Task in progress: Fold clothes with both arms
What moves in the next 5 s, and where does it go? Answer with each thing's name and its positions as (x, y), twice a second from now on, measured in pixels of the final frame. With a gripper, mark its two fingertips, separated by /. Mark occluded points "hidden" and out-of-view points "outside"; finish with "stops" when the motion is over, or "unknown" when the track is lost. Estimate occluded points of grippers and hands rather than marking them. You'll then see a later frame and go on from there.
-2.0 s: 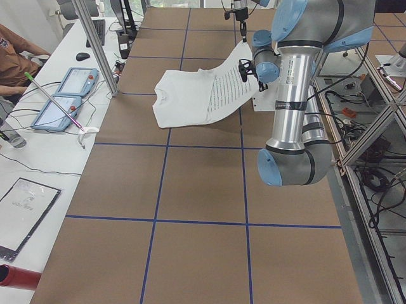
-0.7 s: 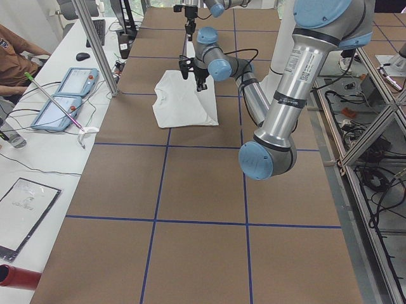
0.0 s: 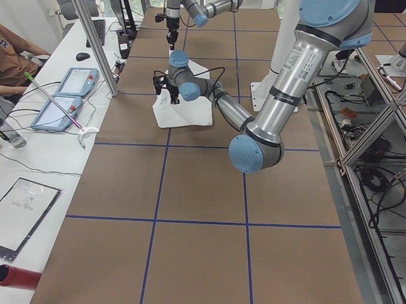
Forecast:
robot's left gripper: (173, 103)/(173, 102) (166, 113)/(166, 112) (163, 115)/(162, 115) (162, 116)/(162, 115) (161, 113)/(161, 112) (161, 113)/(161, 110) (161, 117)/(158, 105) (161, 116)/(158, 103) (160, 114)/(156, 100) stops
robot's right gripper: (173, 50)/(173, 50) (169, 55)/(169, 54) (169, 56)/(169, 56) (169, 56)/(169, 56) (169, 58)/(169, 58) (169, 60)/(170, 58) (170, 60)/(174, 55) (190, 64)/(192, 58) (202, 72)/(203, 65) (205, 74)/(206, 69) (205, 73)/(205, 72)

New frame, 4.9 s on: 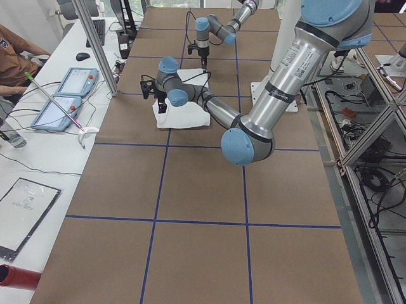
white T-shirt: (182, 99) (190, 92) (197, 84) (207, 78) (227, 74) (230, 74) (230, 75) (230, 75) (230, 75) (226, 76) (223, 78)
robot's left gripper: (160, 113)/(156, 99) (160, 113)/(156, 99) (160, 112)/(156, 98) (160, 110)/(156, 96) (162, 109)/(158, 95) (169, 106)/(166, 92) (200, 95)/(196, 82) (228, 98)/(222, 88) (230, 103)/(224, 94) (229, 101)/(225, 96) (219, 96)/(219, 96)
robot's right gripper: (205, 74)/(206, 71) (205, 70)/(205, 70) (214, 59)/(214, 58) (240, 58)/(240, 58) (265, 61)/(265, 61) (260, 64)/(260, 61) (232, 55)/(234, 52) (216, 46)/(219, 44) stops

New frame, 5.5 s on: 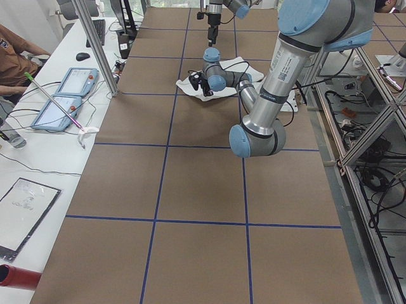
white T-shirt: (220, 79) (200, 89) (191, 91) (185, 93) stops
robot's left gripper: (199, 98)/(199, 98) (174, 103)/(174, 103) (154, 101)/(154, 101) (148, 100)/(148, 100) (146, 104)/(145, 96) (149, 106)/(149, 93) (166, 102)/(166, 88) (179, 103)/(179, 88) (181, 104)/(181, 89) stops
robot's right gripper: (210, 48)/(213, 46) (208, 49)/(212, 47) (208, 50)/(211, 47) (207, 50)/(211, 47) (206, 50)/(210, 47) (205, 53)/(207, 49) (201, 67)/(201, 59) (195, 78)/(194, 69) (195, 84)/(193, 74) stops

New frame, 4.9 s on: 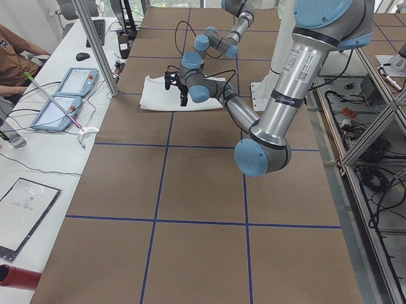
robot's right gripper: (197, 86)/(195, 76) (197, 85)/(195, 76) (197, 83)/(195, 75) (197, 80)/(195, 72) (197, 80)/(195, 72) (197, 80)/(194, 72) (196, 81)/(194, 72) (195, 83)/(192, 74) (194, 82)/(191, 73) (193, 76)/(191, 67) (194, 67)/(191, 58)

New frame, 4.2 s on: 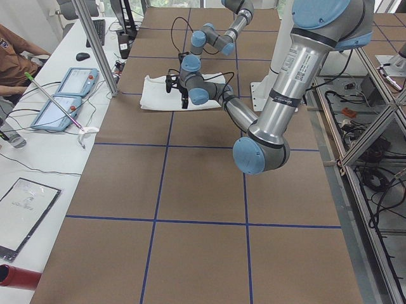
robot's left gripper: (183, 108)/(183, 94) (183, 107)/(183, 93) (183, 107)/(183, 93) (187, 105)/(186, 91) (209, 104)/(206, 91) (230, 103)/(224, 92) (229, 106)/(223, 96) (227, 107)/(222, 98) (227, 108)/(221, 99) (224, 106)/(221, 102) (222, 102)/(222, 102)
robot's right gripper: (193, 81)/(191, 72) (194, 70)/(191, 61) (195, 66)/(192, 57) (201, 64)/(198, 56) (208, 62)/(207, 55) stops

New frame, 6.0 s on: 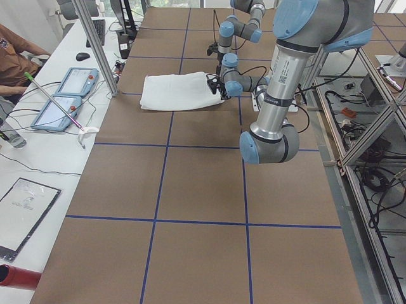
white T-shirt: (182, 92) (182, 92) (182, 92) (182, 92) (182, 92) (181, 92) (182, 92) (182, 92) (190, 92) (199, 92) (209, 92)
robot's left gripper: (222, 100)/(222, 99) (222, 98)/(222, 98) (222, 98)/(221, 97) (221, 98)/(221, 97) (221, 98)/(221, 97) (220, 98)/(220, 97) (220, 98)/(220, 97) (220, 98)/(220, 97) (223, 95)/(223, 94) (239, 89)/(239, 89) (247, 86)/(247, 85)
robot's right gripper: (219, 79)/(224, 71) (221, 81)/(226, 74) (221, 83)/(227, 75) (222, 84)/(227, 76) (222, 85)/(227, 78) (222, 85)/(226, 79) (224, 84)/(225, 81) (225, 82)/(225, 82) (229, 79)/(229, 79) (245, 73)/(245, 73) (247, 67)/(248, 67)

